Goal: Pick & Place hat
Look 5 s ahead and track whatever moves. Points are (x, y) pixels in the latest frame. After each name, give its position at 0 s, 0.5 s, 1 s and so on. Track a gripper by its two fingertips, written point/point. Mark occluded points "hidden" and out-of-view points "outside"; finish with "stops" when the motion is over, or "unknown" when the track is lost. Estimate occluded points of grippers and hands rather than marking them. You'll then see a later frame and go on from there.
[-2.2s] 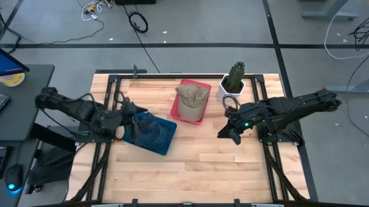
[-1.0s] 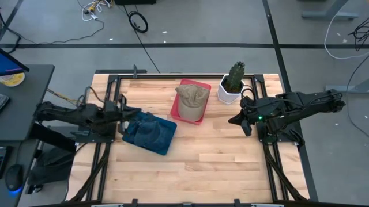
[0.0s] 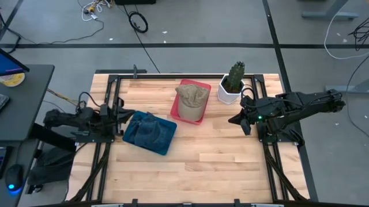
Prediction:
robot's left gripper: (136, 111)/(136, 111) (138, 111)/(138, 111) (143, 116)/(143, 116) stops
robot's right gripper: (229, 121)/(229, 121) (229, 121)/(229, 121) (229, 121)/(229, 121) (229, 121)/(229, 121) (228, 123)/(228, 123) (228, 119)/(228, 119) (238, 110)/(238, 110) (236, 111)/(236, 111) (237, 113)/(237, 113) (236, 119)/(236, 119) (234, 119)/(234, 119)

